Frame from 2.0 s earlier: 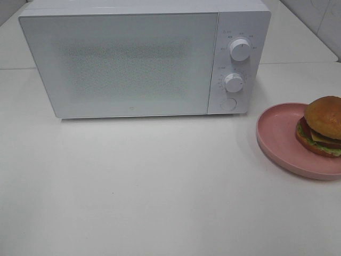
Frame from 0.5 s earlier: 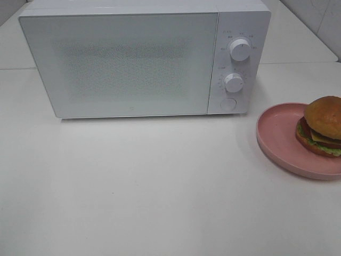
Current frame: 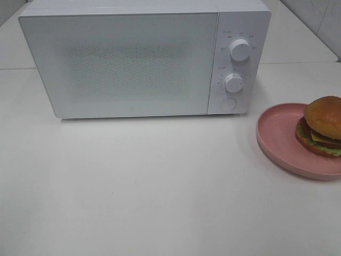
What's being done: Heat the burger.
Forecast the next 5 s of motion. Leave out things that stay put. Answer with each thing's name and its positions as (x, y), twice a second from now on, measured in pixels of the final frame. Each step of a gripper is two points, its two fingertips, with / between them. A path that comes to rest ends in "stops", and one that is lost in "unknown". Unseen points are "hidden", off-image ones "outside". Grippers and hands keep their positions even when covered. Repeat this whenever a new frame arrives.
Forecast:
right gripper: outside outside outside outside outside outside outside (223, 100)/(225, 95) (219, 107)/(220, 104) (215, 105)/(217, 107) (220, 101)/(222, 105)

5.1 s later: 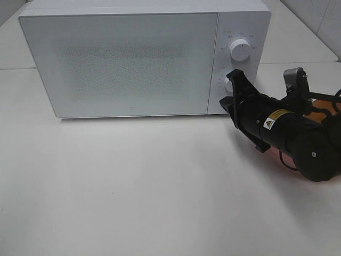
white microwave door: (126, 66) (126, 66) (126, 66) (126, 66) (126, 66) (126, 66) (113, 91) (92, 110) (84, 114) stops
right gripper: (221, 101)/(223, 104) (222, 99)/(224, 102) (222, 100)/(224, 103) (225, 101)/(226, 105) (224, 102)/(225, 105) (223, 103)/(224, 106) (224, 103)/(225, 106) (213, 106)/(215, 109) (190, 113)/(191, 115) (183, 116)/(184, 115) (209, 116)/(210, 112)

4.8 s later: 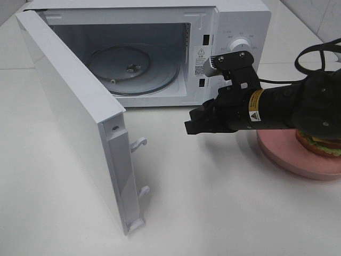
pink plate: (311, 141) (311, 141) (311, 141) (311, 141) (311, 141) (311, 141) (312, 142) (309, 144) (304, 144) (299, 145) (273, 154)
burger: (326, 127) (326, 127) (326, 127) (326, 127) (326, 127) (326, 127) (326, 128) (323, 129) (319, 129) (314, 129) (281, 132)
right gripper: (190, 116)/(192, 112) (237, 115)/(238, 111) (244, 126)/(259, 120) (251, 138)/(279, 129) (254, 149)/(293, 139) (251, 162)/(281, 152) (260, 158)/(272, 151) (262, 160)/(270, 152) (262, 164)/(268, 156) (262, 169)/(267, 159) (265, 185)/(267, 175)

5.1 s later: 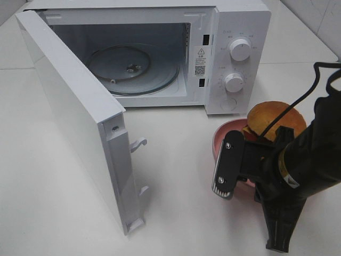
pink plate: (267, 156) (248, 152) (223, 148) (207, 143) (182, 128) (164, 113) (160, 119) (166, 119) (171, 120) (179, 123) (171, 117)
burger: (274, 133) (247, 126) (216, 119) (201, 114) (177, 98) (159, 82) (152, 89) (158, 93) (163, 94) (175, 97) (166, 91)
right gripper: (266, 188)/(267, 178) (260, 182)/(261, 172) (246, 176)/(247, 166) (233, 170)/(234, 160) (211, 154)/(211, 145) (195, 139)/(194, 130) (187, 143)/(187, 134) (190, 144)/(190, 135) (192, 145)/(192, 136) (196, 149)/(197, 140) (189, 140)/(190, 131)

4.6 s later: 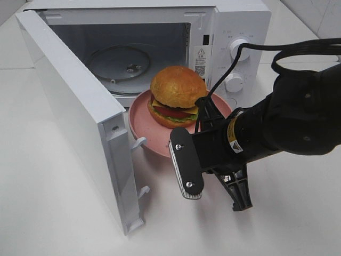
pink plate: (181, 123) (169, 115) (157, 106) (145, 98) (138, 87) (141, 80) (144, 73) stops
burger: (177, 97) (164, 89) (150, 81) (136, 74) (134, 66) (139, 59) (145, 53) stops
right gripper: (197, 150)/(198, 141) (187, 137)/(188, 129) (178, 125)/(179, 117) (168, 113)/(169, 105) (160, 100)/(161, 94) (156, 96)/(157, 90) (153, 96)/(157, 87) (152, 103)/(163, 88) (149, 101)/(166, 91) (149, 97)/(177, 81) (162, 96)/(194, 85)

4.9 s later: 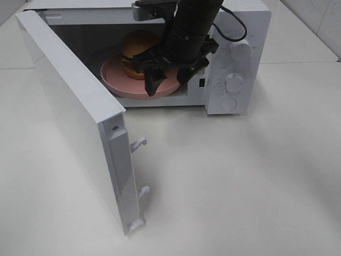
right gripper: (150, 96)/(182, 84) (207, 98)/(244, 88) (265, 101)/(307, 92) outside outside outside outside outside outside outside outside

